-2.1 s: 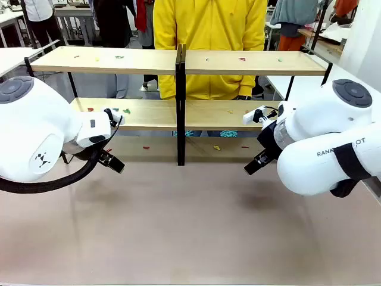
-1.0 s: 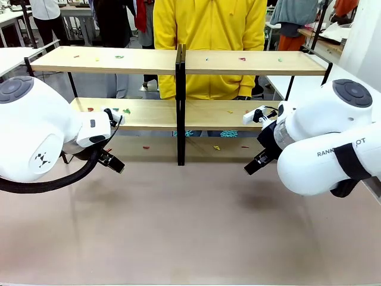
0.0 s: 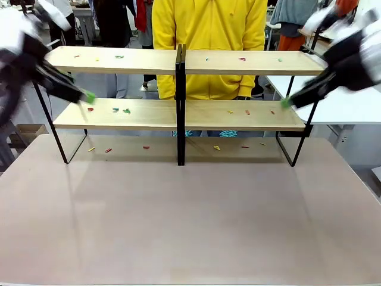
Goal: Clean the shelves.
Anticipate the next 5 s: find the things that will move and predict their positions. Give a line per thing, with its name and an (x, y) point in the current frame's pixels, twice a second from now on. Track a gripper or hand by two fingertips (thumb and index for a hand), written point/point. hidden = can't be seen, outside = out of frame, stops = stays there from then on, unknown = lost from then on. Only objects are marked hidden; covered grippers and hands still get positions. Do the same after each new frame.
turquoise microfiber duster with flat handle: (229, 128) (229, 128) (229, 128) (219, 108) (219, 56) (228, 2) (236, 0) (251, 4) (261, 15) (262, 18) (262, 19)
hand on the right: (235, 113)/(239, 119) (236, 112)/(240, 119) (237, 112)/(240, 118) (229, 94)/(227, 102) (222, 49)/(218, 56) (222, 1)/(221, 5) (238, 2)/(245, 0) (235, 8)/(245, 4) (236, 17)/(247, 12) stops
robot's left gripper: (97, 105)/(77, 87) (70, 79)/(50, 61) (31, 73)/(17, 61) (43, 58)/(21, 50) (39, 49)/(13, 40) stops
robot's right gripper: (299, 95)/(277, 111) (308, 86)/(285, 100) (343, 62)/(318, 68) (355, 53)/(330, 57) (349, 56)/(325, 60) (350, 54)/(326, 58) (354, 49)/(330, 50) (354, 51)/(330, 50) (355, 56)/(330, 54) (354, 55)/(330, 52) (324, 45)/(310, 19)

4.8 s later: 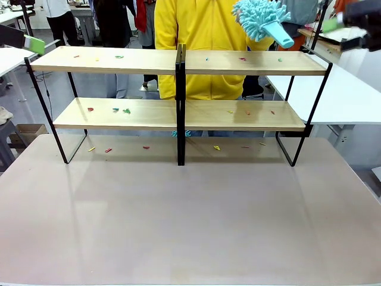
turquoise microfiber duster with flat handle: (262, 20) (262, 17) (262, 16) (262, 17) (263, 16) (263, 19) (256, 19) (255, 32) (255, 49) (226, 39) (244, 45)
teal microfiber duster: (182, 129) (182, 129) (182, 129) (183, 129) (185, 129) (188, 129) (188, 129) (184, 131) (179, 132) (178, 128) (183, 114)
hand on the left: (178, 113)/(174, 119) (178, 113)/(174, 119) (178, 113)/(175, 119) outside outside outside outside outside (168, 132)/(163, 135) (173, 126)/(169, 131) (176, 105)/(172, 110)
hand on the right: (237, 19)/(248, 14) (236, 16)/(248, 12) (237, 16)/(248, 12) (238, 16)/(249, 13) (239, 17)/(250, 13) (233, 19)/(241, 25) (252, 95)/(256, 102) (246, 122)/(250, 128) (232, 132)/(237, 137) (229, 129)/(234, 134) (229, 121)/(233, 127)
robot's right gripper: (334, 49)/(319, 27) (318, 51)/(305, 26) (276, 49)/(267, 18) (269, 34)/(266, 25) (267, 30)/(267, 29) (268, 34)/(267, 30) (263, 32)/(262, 28) (264, 67)/(261, 64) (263, 72)/(260, 69) (228, 63)/(224, 60) (236, 69)/(232, 67)

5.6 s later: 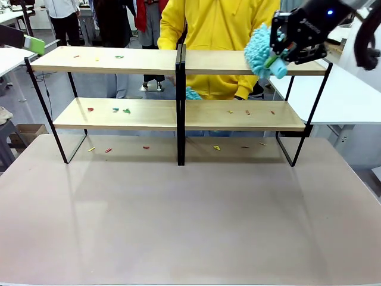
turquoise microfiber duster with flat handle: (266, 52) (277, 51) (281, 44) (285, 43) (289, 46) (300, 54) (310, 58) (326, 48) (328, 47) (333, 29) hidden
teal microfiber duster: (189, 97) (157, 86) (158, 116) (141, 130) (111, 132) (77, 135) (102, 130) (139, 126) (162, 125) (170, 127) (180, 115)
red paper scrap: (108, 150) (108, 150) (108, 150) hidden hidden hidden (65, 148) stops
hand on the left: (180, 81)/(176, 86) (154, 63)/(149, 68) (157, 85)/(152, 90) (150, 95)/(143, 100) (135, 97)/(127, 101) (122, 98)/(113, 102) (133, 98)/(124, 102) (148, 99)/(141, 103) (155, 111)/(150, 116) (155, 126)/(150, 131) (160, 110)/(155, 114)
hand on the right: (229, 111)/(232, 118) (232, 110)/(235, 117) (225, 107)/(228, 113) (221, 105)/(224, 112) (219, 105)/(222, 112) (217, 105)/(220, 112) (216, 106)/(219, 113) (216, 107)/(219, 113) (215, 111)/(218, 117) (216, 124)/(221, 129) (221, 127)/(225, 132)
robot's right gripper: (270, 70)/(266, 67) (281, 67)/(277, 64) (290, 53)/(286, 50) (289, 57)/(286, 53) (289, 57)/(286, 53) (308, 69)/(305, 66) (320, 78)/(316, 75) (345, 61)/(342, 57) (330, 58)/(327, 53) outside outside

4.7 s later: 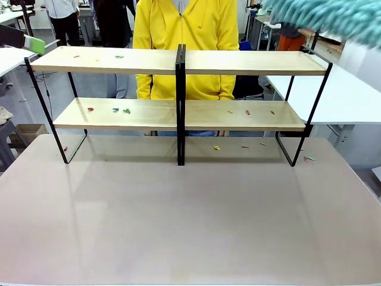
turquoise microfiber duster with flat handle: (339, 15) hidden hidden hidden (346, 10) (246, 31) (233, 22) (180, 14) (169, 21) (149, 34) (127, 42)
teal microfiber duster: (173, 128) (185, 106) (197, 84) (206, 83) (217, 93) (245, 96) (264, 98) (279, 102) (281, 99) (267, 97) (212, 117)
yellow paper scrap: (230, 112) (230, 112) (230, 112) (230, 112) (230, 112) hidden hidden hidden hidden (323, 161) (323, 161)
orange paper scrap: (248, 112) (248, 112) (248, 112) (248, 112) (248, 112) hidden hidden hidden hidden (321, 155) (321, 155)
red paper scrap: (273, 112) (273, 112) (273, 112) (273, 112) (273, 112) (273, 112) hidden (281, 150) (285, 178) stops
hand on the left: (155, 130)/(149, 135) (164, 96)/(159, 101) (174, 62)/(168, 67) (191, 55)/(186, 59) (213, 65)/(209, 70) (237, 75)/(232, 79) (253, 76)/(247, 82) (266, 79)/(260, 85) (264, 78)/(258, 84) (256, 77)/(251, 82) outside
hand on the right: (218, 131)/(223, 136) (223, 124)/(227, 129) (227, 116)/(231, 122) (235, 111)/(238, 118) (243, 108)/(246, 115) outside outside (251, 110)/(254, 116) (251, 110)/(254, 116) (249, 110)/(252, 116) outside
robot's right gripper: outside outside outside outside outside (289, 51)/(287, 52) (273, 19)/(269, 19) (197, 27)/(192, 27) (189, 29)/(184, 29) (170, 50)/(166, 50) (148, 58)/(144, 58)

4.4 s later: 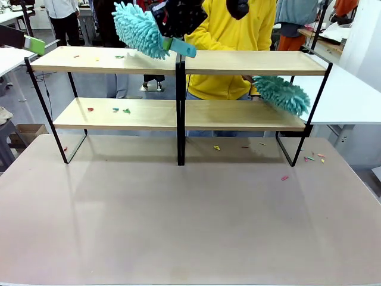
turquoise microfiber duster with flat handle: (154, 33) (132, 41) (113, 42) (99, 33) (124, 12) hidden hidden (354, 8) stops
teal microfiber duster: (277, 93) (223, 113) (190, 125) hidden (173, 126) (160, 93) (154, 87) (113, 89) (82, 91) (72, 88) (134, 94)
orange paper scrap: (76, 57) (76, 57) (76, 57) hidden (39, 241) stops
yellow paper scrap: (97, 59) (94, 59) (85, 77) (69, 124) (80, 202) (84, 220) stops
green paper scrap: (120, 57) hidden hidden hidden (94, 179) stops
red paper scrap: (90, 109) (90, 109) (90, 109) (90, 109) (90, 109) (90, 109) (90, 109) (84, 109) hidden (77, 145) (77, 145)
teal paper scrap: (115, 110) (115, 110) (115, 110) (115, 110) (115, 110) (115, 110) (115, 110) hidden hidden (74, 149) (74, 149)
green paper scrap: (127, 111) (127, 111) (127, 111) (127, 111) (127, 111) (127, 111) (127, 111) hidden hidden (71, 157) (71, 157)
hand on the left: (256, 77)/(251, 82) outside outside (169, 130)/(165, 135) (167, 121)/(163, 127) (147, 63)/(140, 68) (152, 52)/(146, 57) (132, 54)/(125, 57) (118, 56)/(110, 59) (125, 61)/(118, 65) (137, 77)/(132, 82)
hand on the right: (249, 110)/(252, 116) outside outside (235, 131)/(239, 136) (236, 131)/(241, 136) (234, 128)/(238, 133) (238, 126)/(242, 132) (237, 127)/(241, 132) (235, 127)/(238, 133) (231, 127)/(235, 133) (228, 123)/(232, 129)
robot's right gripper: (173, 48)/(168, 48) (153, 56)/(149, 56) (133, 58)/(129, 58) (144, 53)/(141, 53) (169, 22)/(168, 20) outside outside outside outside stops

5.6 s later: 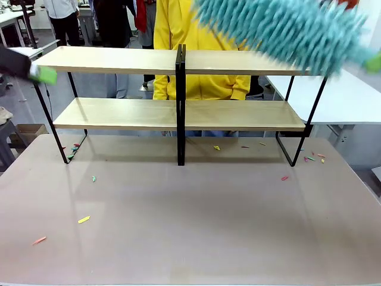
turquoise microfiber duster with flat handle: (310, 36) (273, 182) (283, 183) (281, 196) (276, 212) (275, 216) stops
teal microfiber duster: hidden hidden (198, 114) (199, 122) (201, 130) (224, 132) (253, 132) (256, 124) (252, 113) (238, 108) (193, 125)
yellow paper scrap: (217, 148) (217, 148) (217, 148) (217, 148) (217, 148) hidden hidden hidden hidden (293, 145) (293, 145)
red paper scrap: (245, 147) (245, 147) (245, 147) (245, 147) (245, 147) hidden hidden hidden hidden (292, 149) (292, 149)
yellow paper scrap: (263, 144) (263, 144) (263, 144) (263, 144) (263, 144) hidden hidden hidden hidden (283, 141) (283, 141)
hand on the left: (169, 128)/(165, 134) (165, 130)/(160, 135) (176, 91)/(171, 96) (192, 89)/(186, 94) (209, 95)/(203, 101) (229, 97)/(223, 102) (249, 97)/(244, 101) (248, 93)/(243, 98) (241, 89)/(236, 93) (236, 85)/(230, 90) outside
hand on the right: (229, 126)/(233, 132) (235, 131)/(239, 136) (239, 124)/(243, 129) (246, 117)/(249, 123) (254, 111)/(257, 117) (256, 109)/(259, 116) (258, 109)/(261, 116) (257, 109)/(260, 116) (257, 110)/(260, 116) (257, 110)/(260, 117) outside
robot's left gripper: (52, 79)/(39, 78) (61, 140)/(53, 161) (69, 156)/(61, 182) (65, 150)/(57, 176) stops
robot's right gripper: (363, 70)/(365, 71) (317, 189)/(318, 190) (322, 187)/(323, 187) (338, 175)/(338, 176) outside outside stops

